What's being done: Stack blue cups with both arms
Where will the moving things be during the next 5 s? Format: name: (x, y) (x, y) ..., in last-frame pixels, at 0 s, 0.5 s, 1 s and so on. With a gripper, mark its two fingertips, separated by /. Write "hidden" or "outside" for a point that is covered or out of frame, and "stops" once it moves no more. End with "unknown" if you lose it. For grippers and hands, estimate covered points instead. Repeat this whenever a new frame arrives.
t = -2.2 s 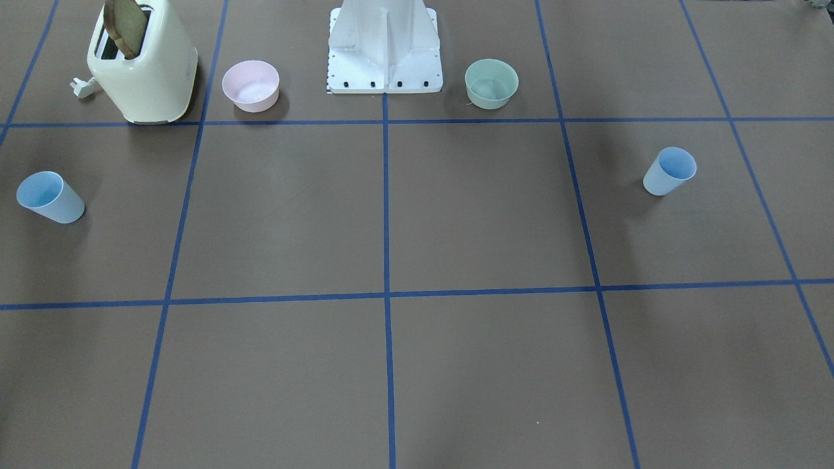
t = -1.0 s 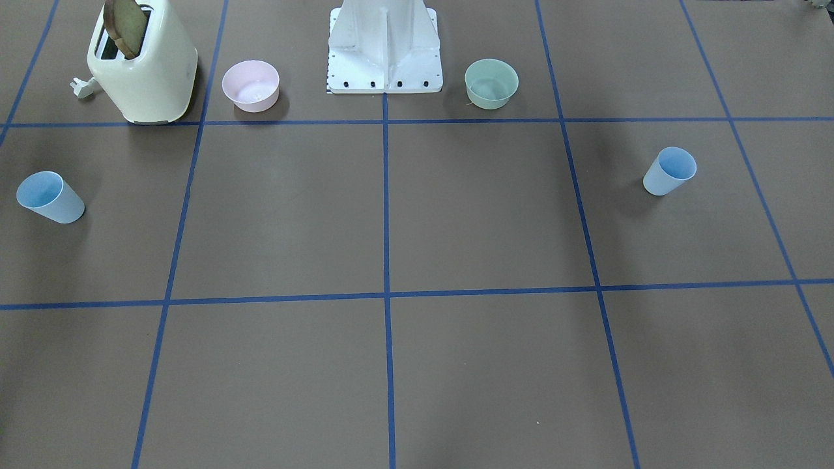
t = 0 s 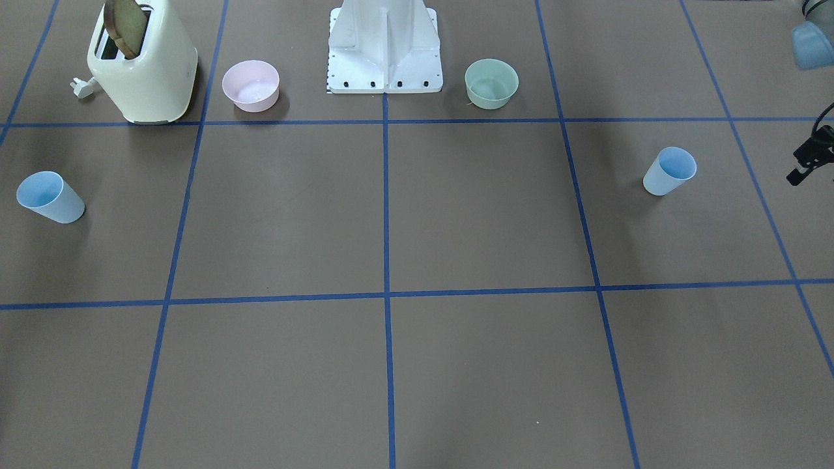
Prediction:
light blue cup: (670, 171) (670, 171) (670, 171) (670, 171) (670, 171) (670, 171) (670, 171) (670, 171) (669, 171) (665, 169) (651, 161)
robot's left gripper: outside/(794, 182) (792, 188)/(749, 186) (763, 179)/(720, 178) (736, 178)/(693, 177) (723, 172)/(682, 170) (712, 168)/(672, 166) (714, 166)/(675, 165) (708, 168)/(677, 167) (693, 170)/(684, 170) (685, 169)/(684, 169) (671, 160)/(670, 160)

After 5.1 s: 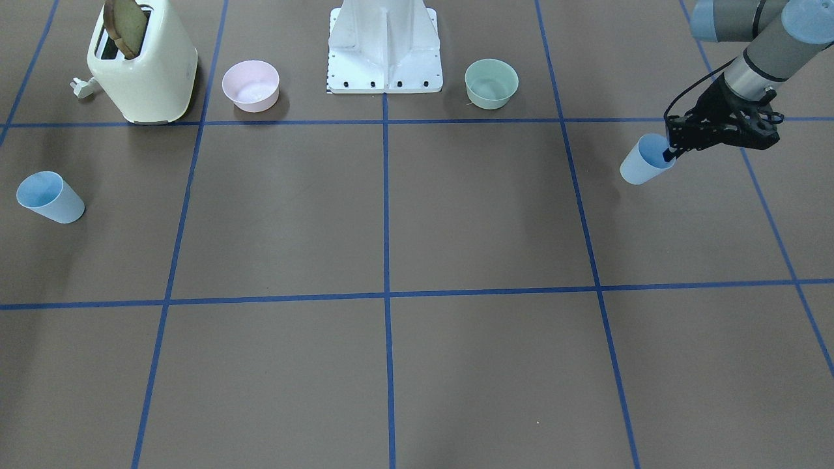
light blue cup: (648, 159) (633, 162) (621, 164) (615, 165) (614, 166) (613, 166) (611, 167) (588, 170) (548, 173) (462, 178) (406, 187)
light blue cup: (51, 197) (51, 197) (51, 197) (51, 197) (51, 197) (51, 197) (51, 197) (54, 202) (61, 210) (80, 220) (114, 227)
robot's left gripper: (667, 159)/(666, 159) (651, 161)/(649, 161) (641, 165)/(640, 165) (637, 166)/(635, 166) (634, 167)/(633, 167) (633, 167)/(632, 167) (633, 168)/(632, 167) (621, 170)/(620, 170) (572, 173)/(570, 173) (481, 175)/(480, 175) (426, 181)/(425, 182)
robot's right gripper: outside (22, 203)/outside (25, 208)/outside (24, 200)/outside (27, 198)/outside (34, 198)/outside (34, 200)/outside (22, 206)/(20, 207) (33, 215)/(31, 215) (52, 225)/(50, 226) (84, 231)/(82, 231)

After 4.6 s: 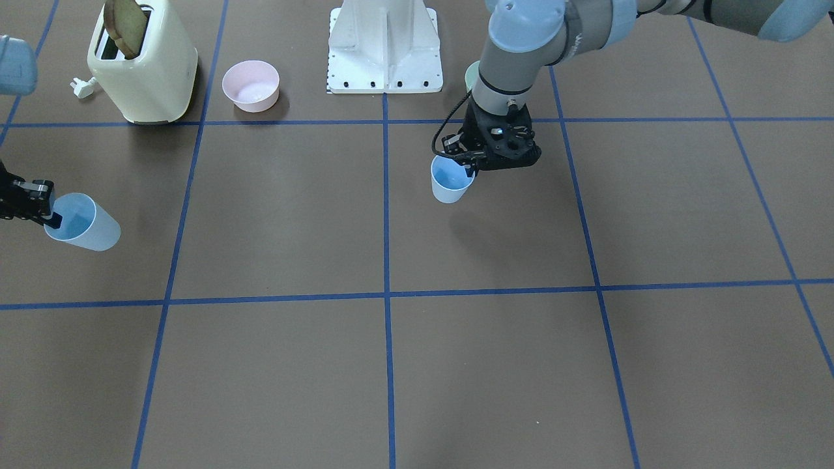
light blue cup: (451, 179) (399, 188) (390, 193) (387, 197) stops
light blue cup: (82, 221) (119, 227) (129, 229) (136, 229) (138, 229) (138, 229) (138, 229) (182, 221) (230, 211) (279, 198) (319, 184)
robot's left gripper: (472, 175)/(471, 175) (421, 183)/(420, 183) (406, 195)/(405, 195) (409, 197)/(408, 197) (406, 201)/(405, 201) (404, 201)/(403, 201) (421, 195)/(388, 197) (469, 186)/(422, 185) (570, 190)/(518, 184) (681, 201)/(624, 190) (748, 204)/(690, 189)
robot's right gripper: (54, 226)/(52, 226) (90, 231)/(88, 232) (111, 233)/(108, 233) (112, 233)/(110, 233) (110, 234)/(107, 235) (110, 235)/(108, 235) (111, 233)/(109, 234) (133, 230)/(131, 230) (206, 214)/(203, 214) (261, 199)/(258, 199) (302, 181)/(300, 181)

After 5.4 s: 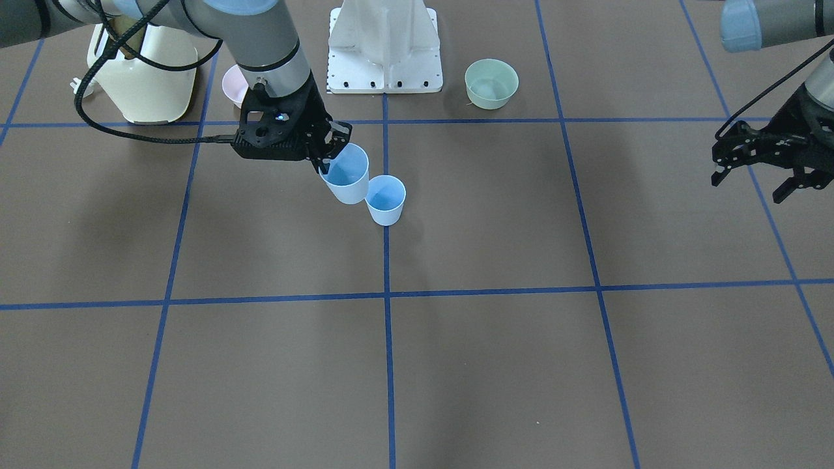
light blue cup: (345, 172) (367, 166) (377, 166) (379, 169) (381, 175) (383, 181) stops
robot's left gripper: (773, 199)/(716, 183) (793, 195)/(736, 179) stops
robot's right gripper: (324, 171)/(322, 171) (347, 162)/(345, 162) (355, 166)/(353, 165) (357, 167)/(355, 167) (360, 168)/(358, 168) (362, 171)/(360, 171) (362, 184)/(360, 184) stops

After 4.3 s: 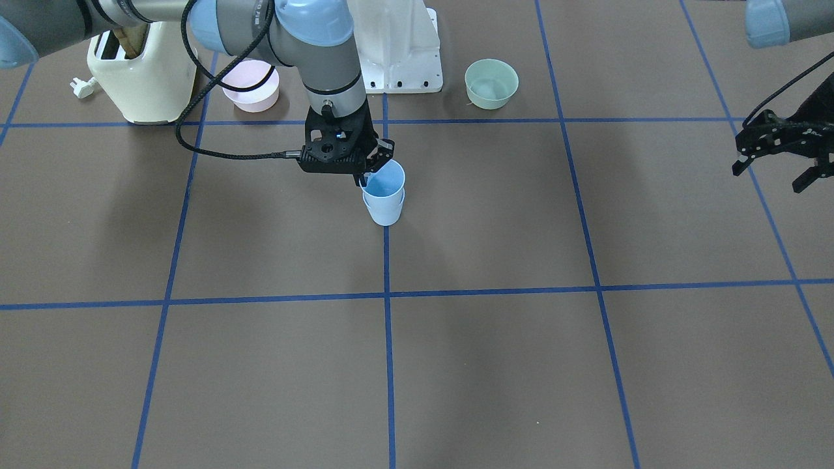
robot's left gripper: (793, 188)/(737, 172) (793, 188)/(737, 173) (793, 189)/(737, 173) (793, 189)/(737, 174) (792, 189)/(736, 173) (792, 189)/(736, 173) (792, 188)/(737, 173) (797, 187)/(741, 171) outside/(784, 174) outside outside
robot's right gripper: (362, 184)/(360, 184) (360, 184)/(358, 184) (364, 180)/(362, 180) (365, 177)/(363, 177) (362, 178)/(360, 178) (366, 179)/(356, 178) (373, 186)/(325, 185) (278, 232)/(218, 236) (129, 265)/(60, 275) (5, 268)/outside outside

